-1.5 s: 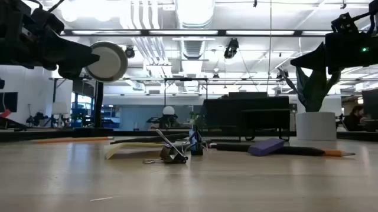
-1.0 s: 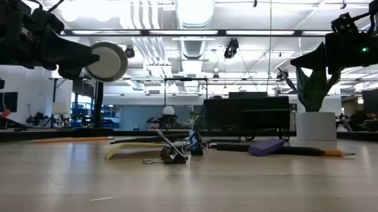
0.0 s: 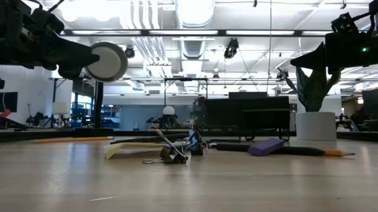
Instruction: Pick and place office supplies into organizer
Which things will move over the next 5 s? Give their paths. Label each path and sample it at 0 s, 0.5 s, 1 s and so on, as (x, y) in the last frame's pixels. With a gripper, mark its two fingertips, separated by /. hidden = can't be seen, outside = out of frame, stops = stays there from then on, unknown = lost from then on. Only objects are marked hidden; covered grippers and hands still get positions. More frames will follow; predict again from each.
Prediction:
robot's left gripper: (97, 65)/(91, 59) (97, 65)/(90, 59) (97, 65)/(90, 60) (98, 58)/(91, 59) (97, 34)/(91, 23) (91, 8)/outside (91, 8)/outside (94, 12)/outside (105, 35)/(100, 20) (112, 57)/(108, 44) (113, 70)/(112, 58)
robot's right gripper: (290, 63)/(291, 64) (290, 63)/(291, 64) (289, 52)/(289, 58) (294, 13)/(290, 21) (274, 53)/(273, 59) (275, 50)/(274, 55) (249, 36)/(251, 40) (273, 75)/(275, 79) (288, 86)/(290, 82) (285, 108)/(280, 95) (304, 110)/(327, 106)

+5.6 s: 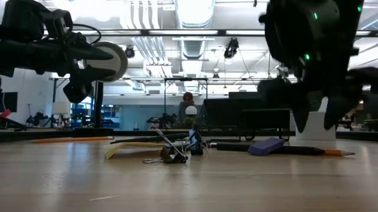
black mesh desk organizer: (246, 120) (246, 120) (237, 119) (231, 120) stops
robot's left gripper: (114, 71)/(112, 59) (114, 70)/(113, 58) (115, 72)/(114, 60) (115, 72)/(115, 61) (115, 73)/(115, 61) (115, 76)/(115, 66) (117, 73)/(116, 61) (117, 79)/(117, 67) (116, 91)/(116, 80) (115, 99)/(115, 89) (115, 98)/(115, 88)
robot's right gripper: (301, 134)/(325, 131) (281, 127)/(300, 124) (259, 107)/(275, 105) (242, 93)/(257, 90) (234, 89)/(239, 79) (215, 94)/(218, 82) (201, 93)/(202, 83) (206, 101)/(207, 90) (203, 96)/(203, 85) (206, 113)/(205, 101) (206, 104)/(208, 93)

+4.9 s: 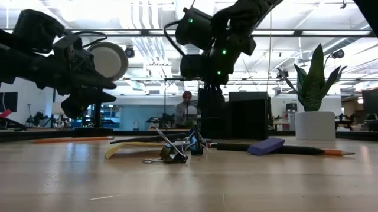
black mesh desk organizer: (232, 120) (235, 120) (236, 120) (229, 120) (217, 117) (205, 115) (209, 119) stops
robot's left gripper: (115, 98)/(115, 88) (114, 98)/(114, 88) (114, 98)/(114, 88) (114, 98)/(114, 88) (115, 95)/(115, 84) (115, 95)/(115, 85) (115, 95)/(115, 84) stops
robot's right gripper: (204, 102)/(206, 90) (208, 109)/(211, 100) (212, 109)/(212, 106) (207, 103)/(207, 102) (187, 83)/(187, 83) (188, 95)/(188, 95) (186, 101)/(186, 101) (187, 102)/(187, 99) (195, 96)/(192, 95) (193, 113)/(191, 111) (192, 114)/(192, 114)

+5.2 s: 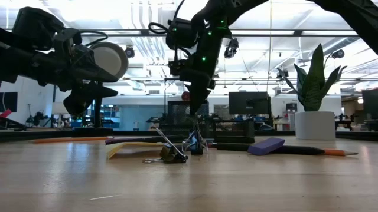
robot's left gripper: (116, 92)/(116, 81) (116, 93)/(116, 82) (116, 93)/(116, 82) (118, 85)/(118, 72) (122, 80)/(122, 72) (65, 114)/(67, 114) (51, 125)/(57, 125) (46, 140)/(52, 142) (42, 146)/(46, 147) (43, 149)/(43, 149) (42, 148)/(43, 148)
robot's right gripper: (191, 115)/(191, 115) (189, 113)/(189, 113) (188, 112)/(186, 111) (172, 86)/(172, 84) (180, 56)/(181, 53) (183, 55)/(184, 53) (157, 45)/(158, 41) (145, 50)/(148, 47) (147, 57)/(152, 56) stops

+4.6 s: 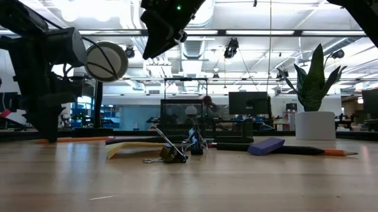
orange pencil: (74, 140) (73, 141) (67, 142) (62, 143) (60, 143) (60, 143) (60, 143) (60, 136) (61, 136) (60, 136) (54, 139)
robot's left gripper: (43, 149)/(43, 149) (43, 145)/(44, 145) (24, 146)/(24, 146) (31, 138)/(31, 138) (17, 140)/(17, 140) (3, 132)/(3, 132) outside outside outside outside outside
robot's right gripper: (144, 58)/(150, 58) (146, 59)/(151, 58) (151, 67)/(152, 66) (153, 80)/(153, 78) (153, 82)/(153, 79) (153, 82)/(153, 79) (150, 80)/(151, 78) (147, 76)/(148, 74) (139, 86)/(138, 84) (118, 102)/(118, 98) (120, 111)/(119, 107)

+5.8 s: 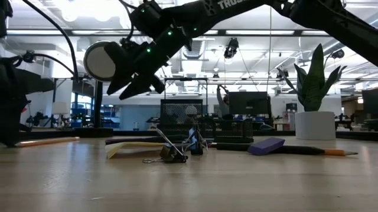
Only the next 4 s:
orange pencil: (45, 142) (61, 140) (77, 138) (104, 141) (104, 141) (105, 141) (106, 141) (97, 142) (87, 144)
robot's left gripper: (7, 149)/(7, 149) (36, 141)/(36, 141) (79, 137)/(79, 137) (80, 92)/(80, 92) (86, 37)/(86, 37) (84, 23)/(84, 23) (80, 27)/(80, 27) (77, 28)/(77, 28) (75, 29)/(75, 29)
robot's right gripper: (108, 92)/(118, 97) (123, 90)/(130, 92) (131, 88)/(138, 89) (115, 103)/(126, 107) (101, 128)/(115, 130) (89, 127)/(101, 128) (90, 129)/(103, 126) (96, 138)/(112, 139) (95, 150)/(107, 147)

